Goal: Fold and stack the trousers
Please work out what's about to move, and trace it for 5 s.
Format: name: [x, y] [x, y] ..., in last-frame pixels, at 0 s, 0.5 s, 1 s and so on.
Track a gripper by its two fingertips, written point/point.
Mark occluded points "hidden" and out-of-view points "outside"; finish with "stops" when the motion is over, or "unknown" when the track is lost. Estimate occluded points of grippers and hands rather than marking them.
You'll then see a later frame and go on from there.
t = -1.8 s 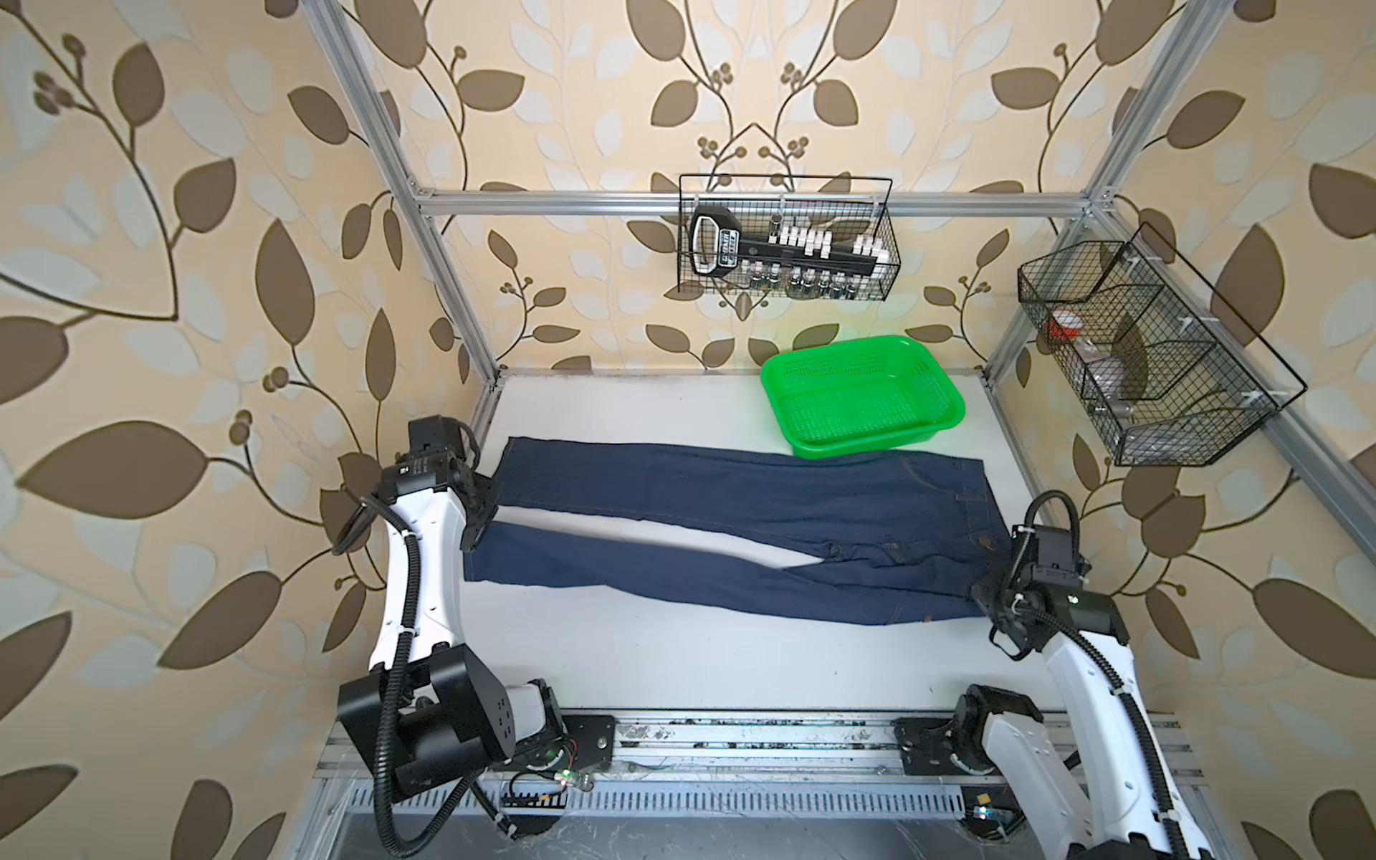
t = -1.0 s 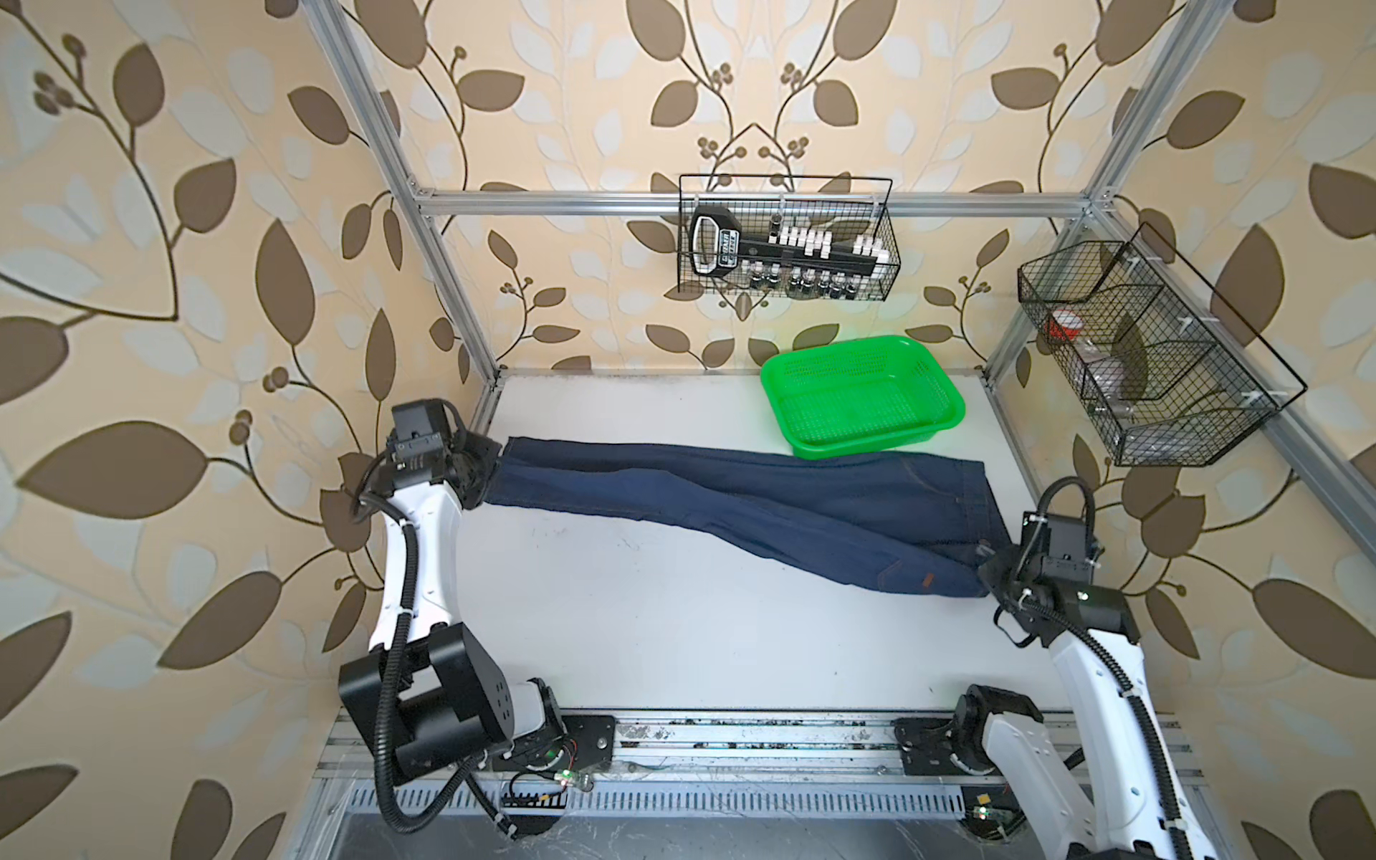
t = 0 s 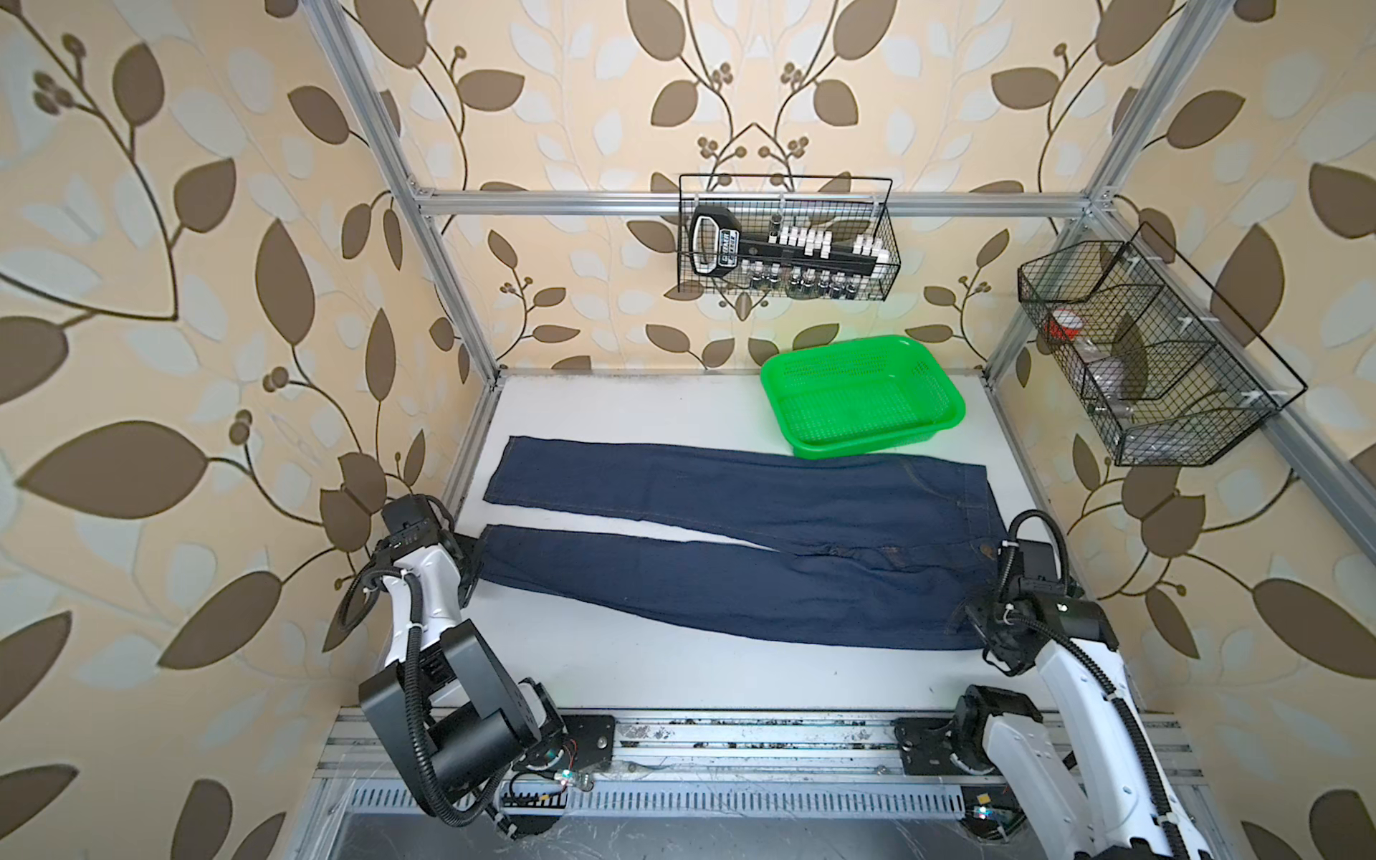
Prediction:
robot's left gripper: [467, 575]/[467, 574] [456, 595]/[463, 578] [533, 551]/[549, 518] [563, 576]/[582, 543] [559, 610]/[582, 575] [540, 571]/[567, 535] [536, 466]/[554, 433] [537, 444]/[551, 415] [529, 445]/[541, 425] [528, 458]/[541, 444] [528, 468]/[534, 462]
robot's right gripper: [987, 628]/[995, 638] [1005, 598]/[1027, 626] [971, 554]/[1001, 581] [968, 584]/[997, 613] [983, 586]/[1015, 616] [976, 501]/[1009, 530] [962, 465]/[990, 493] [967, 455]/[992, 485] [976, 443]/[1002, 471] [965, 443]/[992, 469] [959, 456]/[986, 481]

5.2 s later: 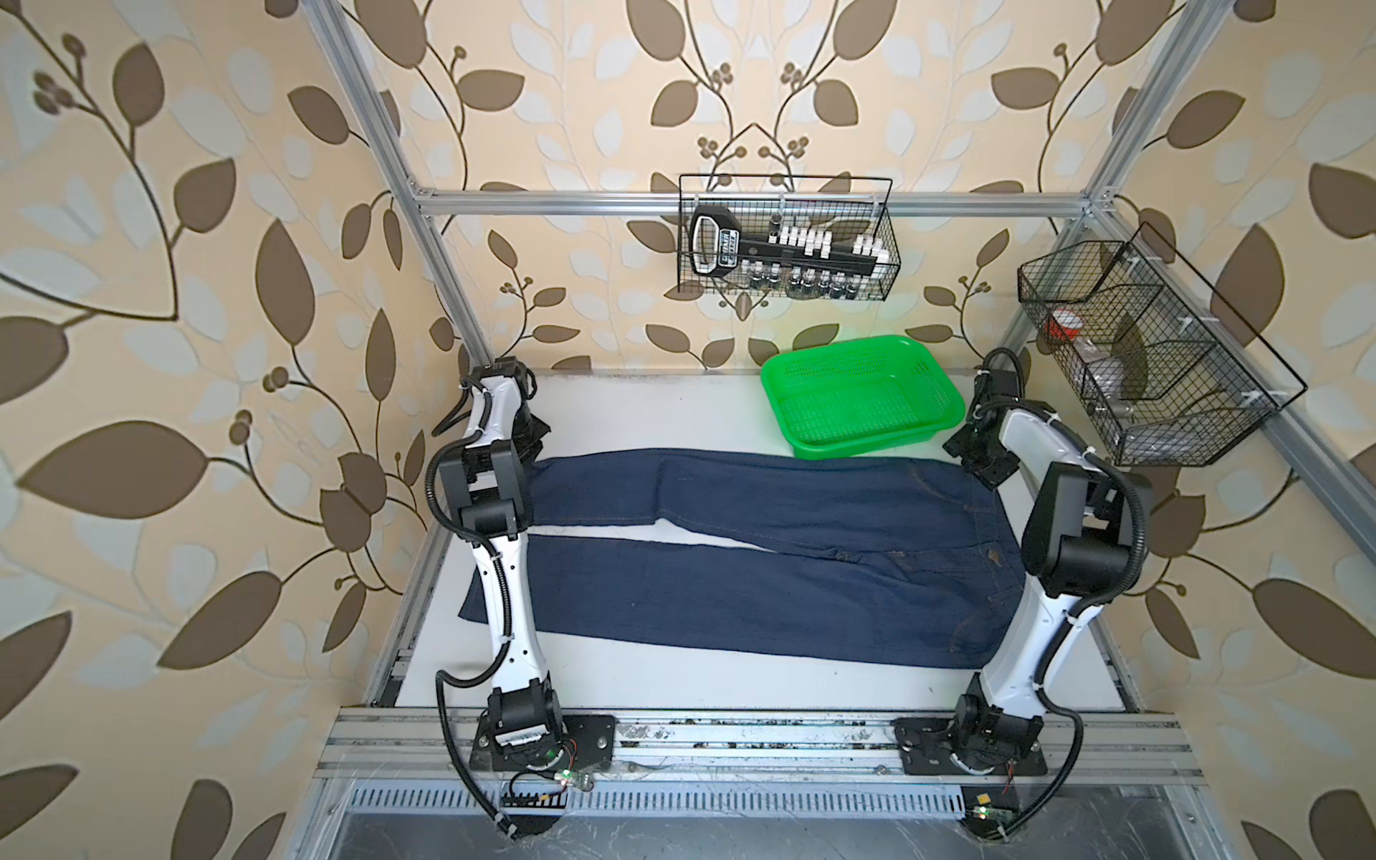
dark blue jeans: [770, 555] [770, 555] [774, 550] [774, 550] [771, 542] [768, 551] [768, 566] [768, 586] [771, 591] stops
robot's left gripper: [530, 466]/[532, 465] [536, 460]/[537, 459] [529, 420]/[530, 419] [532, 425]/[533, 424] [494, 416]/[495, 416] [465, 456]/[466, 455] [457, 494]/[457, 493] [471, 500]/[472, 499] [449, 479]/[450, 477] [470, 546]/[470, 545] [464, 571]/[464, 570]
robot's right gripper: [959, 456]/[986, 481] [958, 441]/[982, 466] [949, 458]/[968, 478] [957, 470]/[958, 471] [979, 443]/[980, 444] [996, 467]/[997, 468] [1004, 495]/[1005, 496] [1020, 553]/[1020, 554] [1055, 532]/[1056, 533] [1021, 624]/[1021, 625] [1031, 636]/[1032, 637]

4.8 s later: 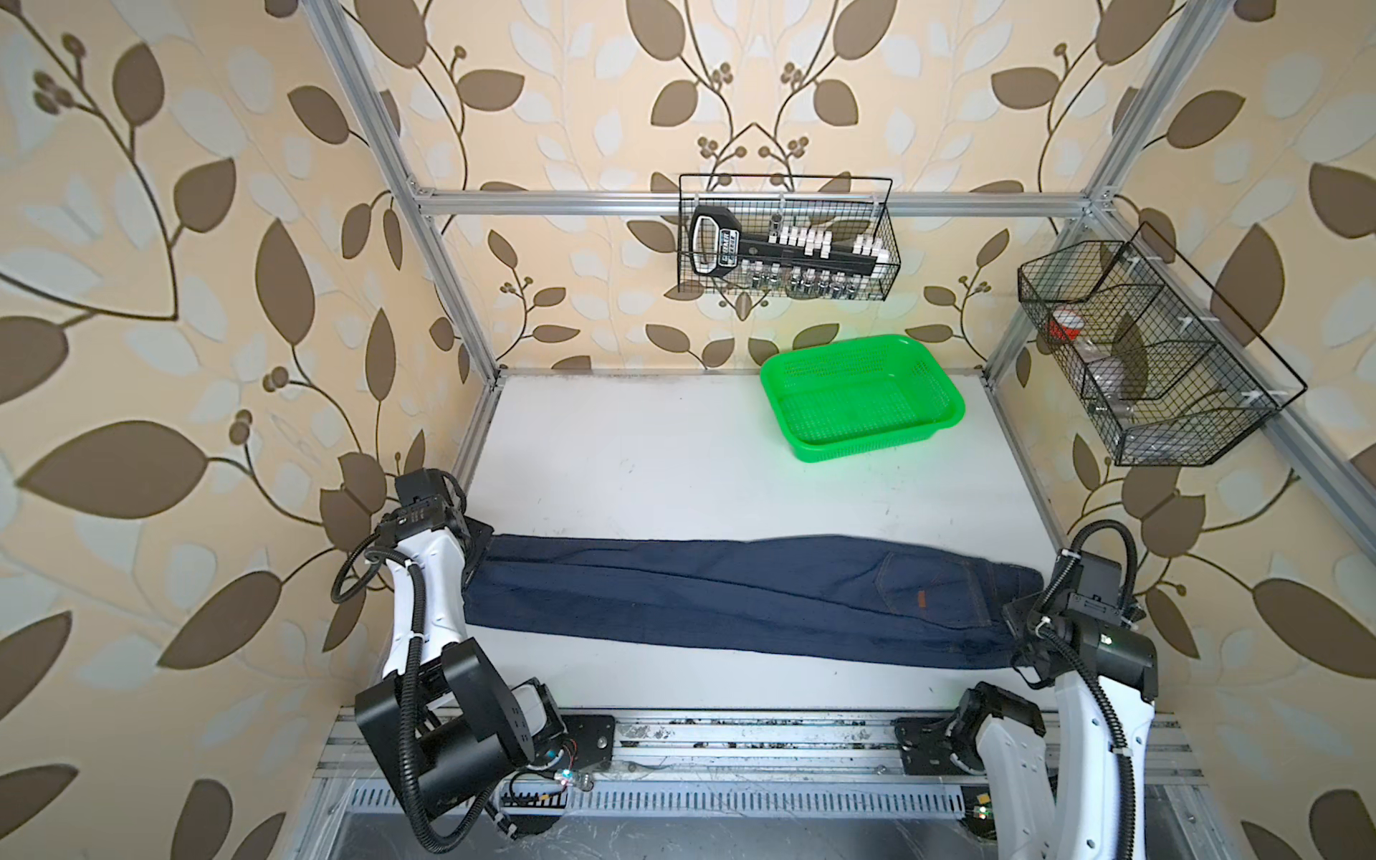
robot's left gripper: [466, 562]/[467, 561] [470, 578]/[471, 577] [467, 583]/[470, 576] [443, 608]/[450, 593] [440, 567]/[450, 540] [520, 541]/[532, 517] [546, 576]/[560, 556] [525, 534]/[551, 509] [527, 588]/[555, 562] [499, 618]/[529, 586] [490, 586]/[510, 561]
robot's right gripper: [1028, 634]/[1028, 635] [1032, 634]/[1037, 643] [1034, 595]/[1047, 617] [940, 549]/[965, 565] [860, 573]/[886, 573] [826, 589]/[849, 584] [838, 578]/[864, 578] [860, 555]/[888, 558] [853, 557]/[880, 557] [853, 569]/[880, 570] [857, 554]/[882, 555]

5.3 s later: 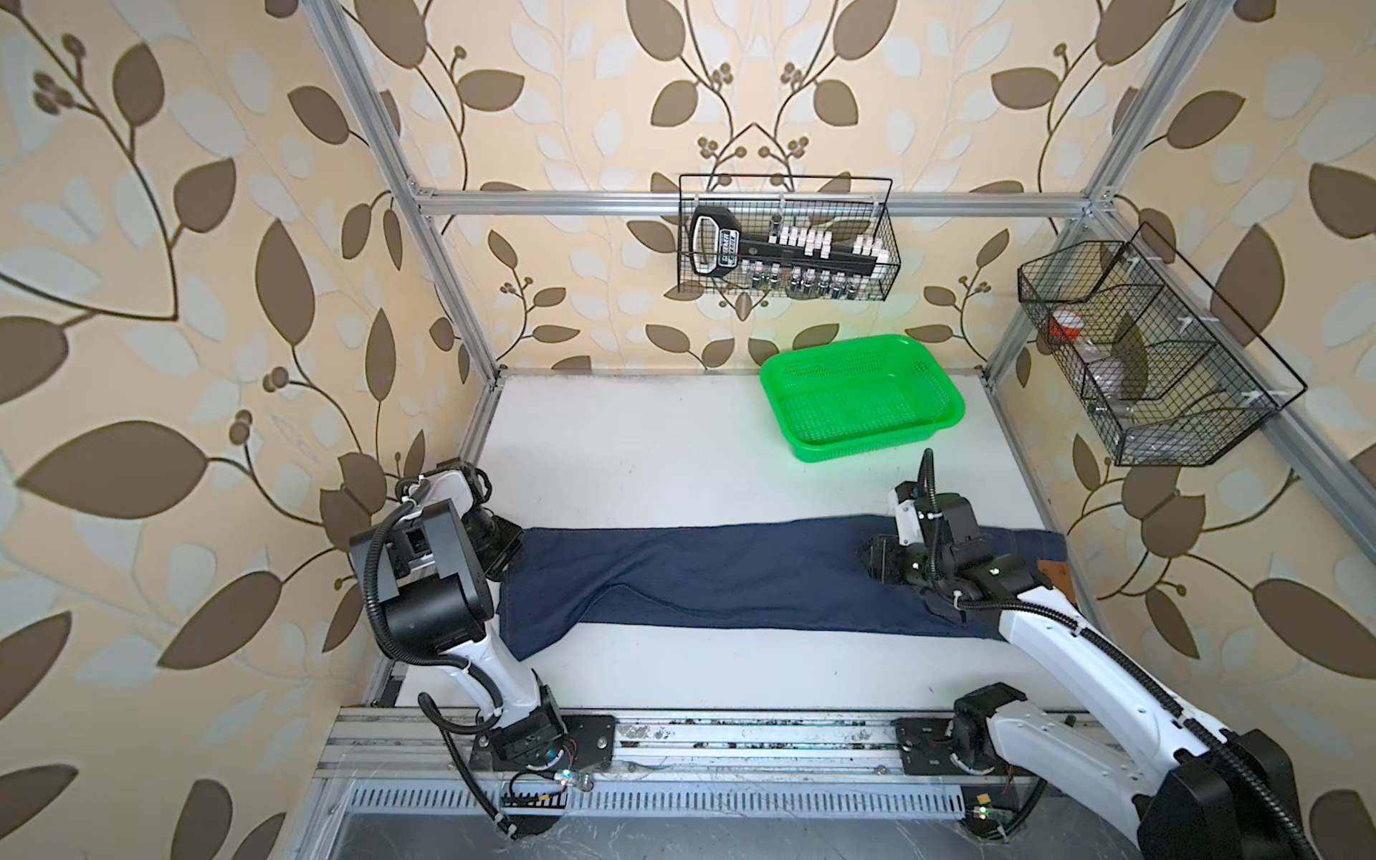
robot's left gripper: [504, 581]/[515, 568] [507, 581]/[510, 577] [501, 553]/[504, 549] [501, 535]/[507, 530] [484, 536]/[516, 515] [485, 556]/[528, 539] [496, 555]/[534, 544] [519, 547]/[521, 546] [475, 530]/[478, 529] [570, 491]/[572, 489] [698, 493]/[700, 491]
robot's right gripper: [857, 553]/[883, 555] [857, 554]/[883, 556] [854, 563]/[879, 564] [854, 567]/[879, 568] [856, 564]/[882, 565] [834, 568]/[866, 565] [838, 549]/[876, 543] [853, 522]/[892, 520] stops

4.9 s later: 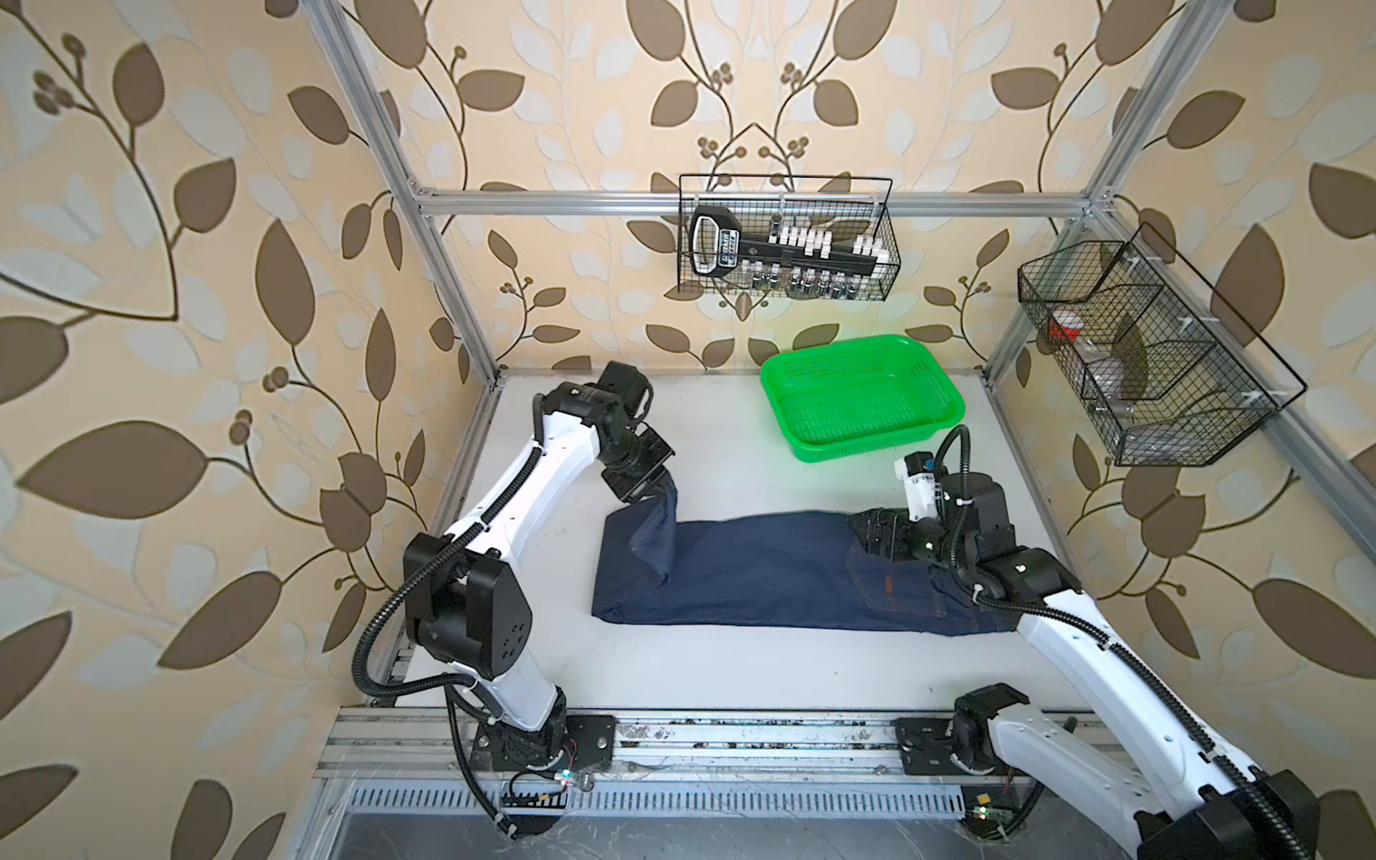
dark blue jeans: [798, 570] [817, 570] [819, 572] [823, 572] [823, 572] [823, 572] [823, 572] [823, 572] [801, 567] [746, 553] [703, 542]
robot's left gripper: [668, 490]/[670, 487] [762, 508]/[764, 506] [782, 528]/[788, 523] [786, 519]/[811, 505] [726, 536]/[759, 531] [627, 566]/[665, 562] [633, 576]/[665, 572] [637, 579]/[648, 577] [638, 575]/[639, 574] [585, 520]/[586, 519] [578, 462]/[579, 461]
robot's right gripper: [848, 520]/[887, 518] [856, 529]/[894, 529] [858, 530]/[897, 530] [863, 531]/[902, 531] [860, 540]/[897, 539] [840, 553]/[876, 549] [841, 557]/[878, 553] stops

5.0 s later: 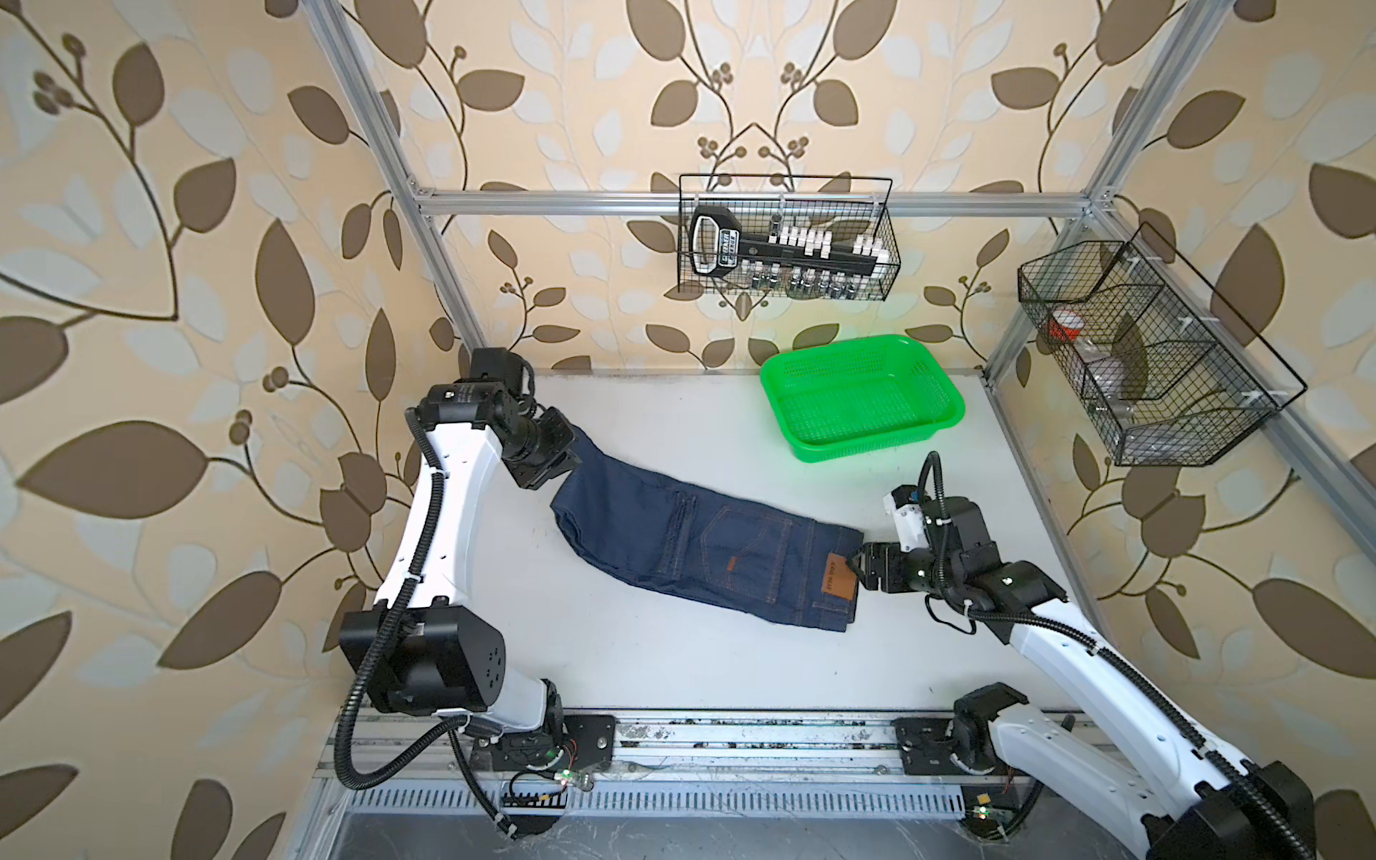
dark blue jeans: [703, 542] [746, 557] [757, 561] stops
robot's left gripper: [577, 462]/[578, 461] [735, 483]/[736, 482] [806, 535]/[808, 535] [841, 564]/[842, 564] [850, 581]/[851, 581] [835, 577]/[859, 577] [736, 505]/[759, 503] [708, 511]/[730, 509] [712, 497]/[735, 496] [718, 481]/[740, 483] [702, 503]/[722, 507]
robot's right gripper: [847, 560]/[884, 559] [848, 584]/[874, 587] [849, 593]/[865, 596] [847, 593]/[857, 595] [847, 594]/[857, 597] [872, 567]/[888, 571] [844, 566]/[866, 570] [851, 573]/[862, 574] [856, 541]/[874, 541] [810, 588]/[832, 584] [812, 579]/[836, 575]

